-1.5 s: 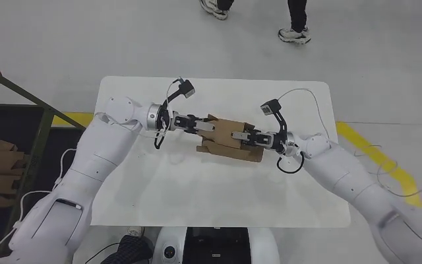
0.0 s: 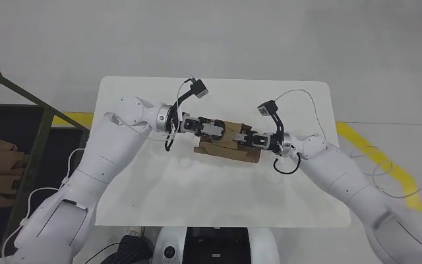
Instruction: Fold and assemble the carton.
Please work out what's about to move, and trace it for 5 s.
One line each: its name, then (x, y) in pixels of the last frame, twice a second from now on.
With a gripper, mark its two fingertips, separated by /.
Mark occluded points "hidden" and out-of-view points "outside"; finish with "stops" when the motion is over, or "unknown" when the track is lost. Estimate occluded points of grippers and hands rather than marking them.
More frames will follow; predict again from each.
brown cardboard carton: (226, 141) (224, 143) (222, 145) (220, 148) (225, 139) (231, 129) (234, 124) (236, 122) (236, 120) (234, 116) (234, 116)
robot's left gripper: (224, 131)/(222, 132) (213, 124)/(206, 122) (208, 118)/(205, 115) (212, 123)/(210, 120) (208, 116)/(204, 113) (212, 127)/(205, 124) (218, 133)/(212, 129) (219, 131)/(215, 127) (222, 138)/(216, 132) (223, 136)/(217, 127) (222, 134)/(216, 125)
robot's right gripper: (228, 135)/(228, 135) (231, 133)/(231, 133) (225, 141)/(225, 141) (220, 143)/(220, 143) (226, 134)/(226, 134) (235, 124)/(234, 124) (236, 120)/(236, 120) (238, 116)/(238, 116) (238, 113)/(238, 113) (234, 116)/(234, 116) (234, 117)/(234, 117)

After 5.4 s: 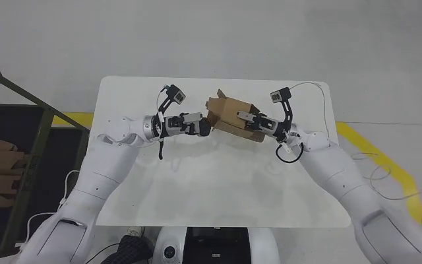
brown cardboard carton: (235, 117) (234, 119) (233, 121) (231, 123) (229, 124) (228, 124) (237, 117) (243, 112) (236, 119) (229, 125) (227, 126)
robot's left gripper: (210, 127)/(201, 116) (198, 119)/(187, 107) (207, 122)/(199, 109) (211, 122)/(203, 109) (212, 123)/(205, 111) (214, 125)/(209, 113) (212, 122)/(205, 111) (215, 130)/(208, 119) (213, 125)/(205, 114) (212, 125)/(204, 112) (212, 123)/(206, 110)
robot's right gripper: (237, 113)/(237, 113) (238, 115)/(237, 115) (235, 118)/(235, 118) (231, 121)/(231, 121) (229, 123)/(229, 123) (229, 124)/(229, 124) (238, 117)/(238, 117) (246, 108)/(246, 108) (237, 116)/(237, 116) (228, 125)/(228, 125) (227, 126)/(227, 126)

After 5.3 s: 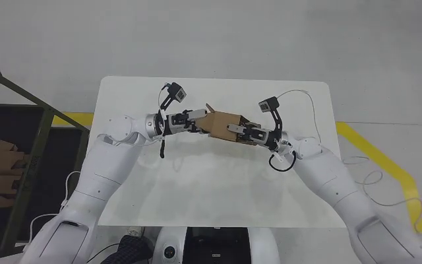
brown cardboard carton: (226, 127) (223, 131) (216, 137) (224, 127) (225, 126) (228, 126) stops
robot's left gripper: (212, 124)/(205, 112) (199, 108)/(188, 96) (201, 104)/(192, 93) (206, 118)/(197, 106) (205, 115)/(199, 105) (198, 119)/(206, 123) (193, 117)/(207, 120) (192, 117)/(205, 118) (196, 122)/(209, 123) (196, 123)/(209, 124) (200, 125)/(214, 126)
robot's right gripper: (227, 126)/(227, 126) (225, 131)/(225, 131) (217, 137)/(217, 137) (224, 126)/(224, 126) (226, 126)/(226, 126) (229, 125)/(229, 125) (229, 125)/(229, 125) (230, 125)/(230, 125) (228, 126)/(228, 126) (230, 125)/(230, 125) (227, 127)/(227, 127)

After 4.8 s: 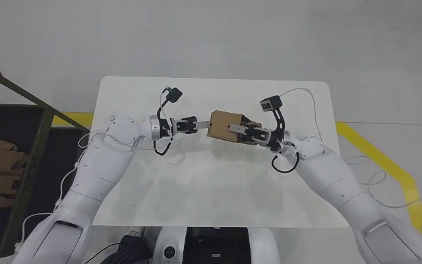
brown cardboard carton: (230, 127) (229, 127) (229, 127) (233, 128) (241, 127) (241, 127) (237, 129) (234, 132) (231, 135) stops
robot's left gripper: (198, 124)/(211, 124) (202, 125)/(215, 127) (198, 120)/(210, 120) (190, 110)/(198, 124) (193, 109)/(201, 144) (194, 108)/(203, 145) (190, 103)/(201, 142) (202, 115)/(207, 157) (211, 117)/(214, 160) (214, 117)/(218, 159) (216, 122)/(220, 155)
robot's right gripper: (228, 126)/(228, 126) (227, 127)/(226, 127) (228, 126)/(228, 126) (231, 127)/(231, 127) (240, 122)/(240, 123) (240, 122)/(240, 122) (238, 123)/(237, 123) (234, 126)/(234, 126) (228, 131)/(228, 131) stops

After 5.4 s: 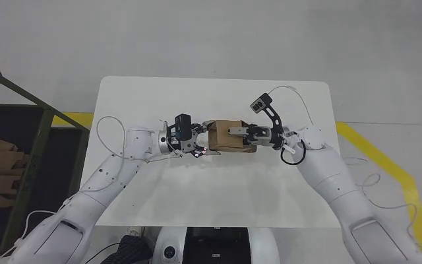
robot's left gripper: (216, 122)/(220, 155) (217, 124)/(220, 151) (216, 124)/(219, 150) (213, 121)/(217, 148) (214, 123)/(217, 150) (218, 127)/(220, 154) (222, 127)/(223, 155) (217, 118)/(219, 163) (209, 112)/(213, 161) (199, 97)/(208, 145) (204, 93)/(213, 138)
robot's right gripper: (229, 130)/(226, 133) (236, 127)/(226, 134) (235, 127)/(225, 134) (245, 120)/(235, 127) (237, 128)/(237, 128) (226, 131)/(226, 131) (223, 134)/(223, 134) (224, 134)/(224, 134) (226, 131)/(226, 131) (221, 137)/(221, 137) (216, 141)/(215, 141)

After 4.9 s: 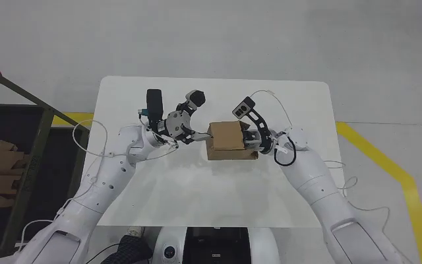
brown cardboard carton: (230, 141) (229, 141) (230, 140) (232, 140) (234, 139) (234, 139) (234, 141) (234, 140) (235, 138) (240, 135) (237, 139)
robot's left gripper: (203, 93)/(212, 138) (204, 92)/(214, 137) (205, 92)/(214, 137) (202, 100)/(212, 144) (201, 101)/(214, 145) (200, 98)/(214, 141) (203, 98)/(217, 142) (203, 98)/(217, 144) (195, 97)/(211, 142) (201, 110)/(208, 158) (213, 117)/(219, 163)
robot's right gripper: (217, 140)/(217, 140) (212, 143)/(212, 143) (212, 140)/(212, 140) (219, 136)/(219, 137) (217, 140)/(216, 140) (216, 140)/(216, 140) (215, 141)/(215, 141) (214, 142)/(214, 142) (219, 138)/(218, 138) (224, 132)/(224, 133) (220, 138)/(220, 138)

